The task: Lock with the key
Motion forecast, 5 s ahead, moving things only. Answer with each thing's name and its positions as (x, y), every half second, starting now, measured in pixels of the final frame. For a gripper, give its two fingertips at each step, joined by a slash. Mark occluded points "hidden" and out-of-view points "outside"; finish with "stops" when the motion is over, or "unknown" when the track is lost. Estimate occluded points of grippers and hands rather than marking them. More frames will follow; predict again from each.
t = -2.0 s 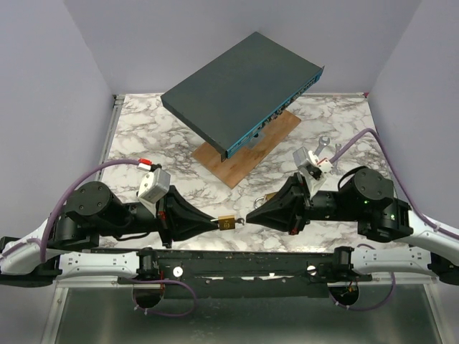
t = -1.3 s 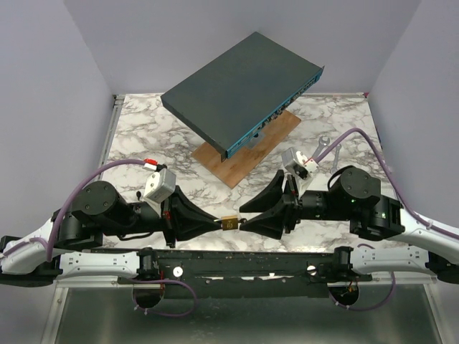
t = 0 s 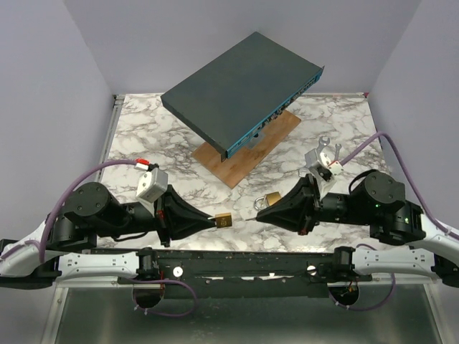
small brass padlock: (221, 221) (229, 210) (223, 212) (220, 205) (218, 199) stops
small silver key: (253, 219) (247, 203) (249, 194) (237, 191) (226, 189) (213, 197) (212, 197) (212, 199) stops
robot's left gripper: (217, 220)/(217, 221) (227, 212)/(228, 212) (222, 213)/(223, 213) (216, 199)/(216, 199) (211, 201)/(218, 195) (195, 200)/(205, 192) (192, 201)/(202, 193) (191, 201)/(201, 192) (170, 198)/(181, 185) (136, 213)/(143, 195) (140, 215)/(145, 198)
robot's right gripper: (256, 214)/(256, 214) (251, 200)/(251, 200) (252, 194)/(252, 194) (233, 189)/(233, 189) (228, 187)/(228, 187) (216, 196)/(216, 196) (214, 196)/(215, 196) (213, 195)/(215, 195) (216, 190)/(224, 189) (226, 190)/(237, 188) (232, 193)/(243, 190)

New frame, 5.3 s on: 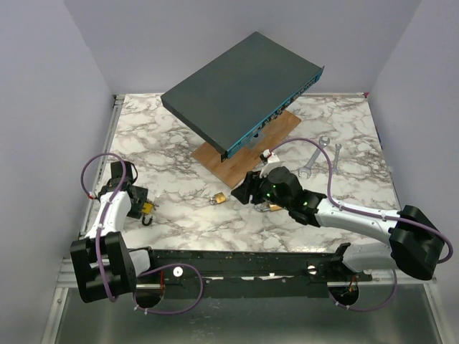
yellow padlock with black shackle: (146, 209) (146, 209) (167, 208) (188, 207) (204, 205) (212, 203) (213, 203) (214, 203) (219, 201) (232, 196) (233, 196)
robot's left gripper: (140, 212)/(144, 200) (140, 210)/(142, 201) (143, 206)/(147, 197) (177, 198)/(185, 193) (205, 201)/(213, 200) (210, 200)/(218, 197) (212, 200)/(220, 196) (213, 201)/(222, 197) (213, 200)/(224, 196) (205, 189)/(219, 195) (208, 174)/(222, 193)
robot's right gripper: (232, 192)/(244, 189) (232, 192)/(244, 189) (228, 198)/(241, 192) (214, 201)/(225, 192) (212, 204)/(222, 193) (212, 206)/(220, 198) (214, 201)/(220, 196) (213, 202)/(218, 198) (217, 201)/(221, 198) (233, 197)/(237, 195) (244, 164)/(247, 162)

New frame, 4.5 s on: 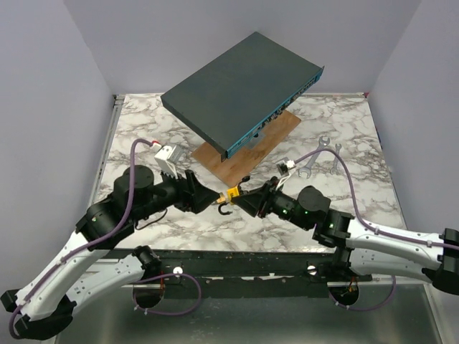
yellow padlock with black shackle: (232, 196) (233, 196) (234, 195) (235, 194) (236, 194) (237, 193) (238, 192) (239, 192) (240, 191) stops
robot's left gripper: (205, 189)/(219, 195) (207, 174)/(222, 193) (214, 159)/(236, 178) (213, 156)/(230, 171) (226, 174)/(237, 190) (228, 176)/(237, 191) (230, 181)/(236, 195) (230, 182)/(236, 199) (232, 182)/(236, 192) (233, 190)/(234, 193) (233, 198)/(234, 200)
robot's right gripper: (233, 197)/(236, 195) (244, 164)/(247, 162) (241, 166)/(245, 165) (246, 165)/(249, 164) (251, 175)/(254, 173) (249, 177)/(252, 174) (253, 178)/(256, 174) (249, 178)/(251, 175) (246, 179)/(247, 175) (246, 187)/(247, 182) (247, 195)/(246, 187)

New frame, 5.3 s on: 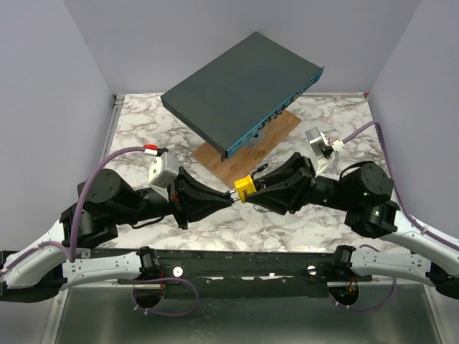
robot's right gripper: (246, 196)/(245, 188) (246, 194)/(245, 186) (245, 194)/(243, 186) (244, 196)/(242, 186) (240, 202)/(237, 193) (251, 207)/(247, 194) (246, 205)/(243, 191) (245, 200)/(243, 191) (250, 199)/(248, 190) stops

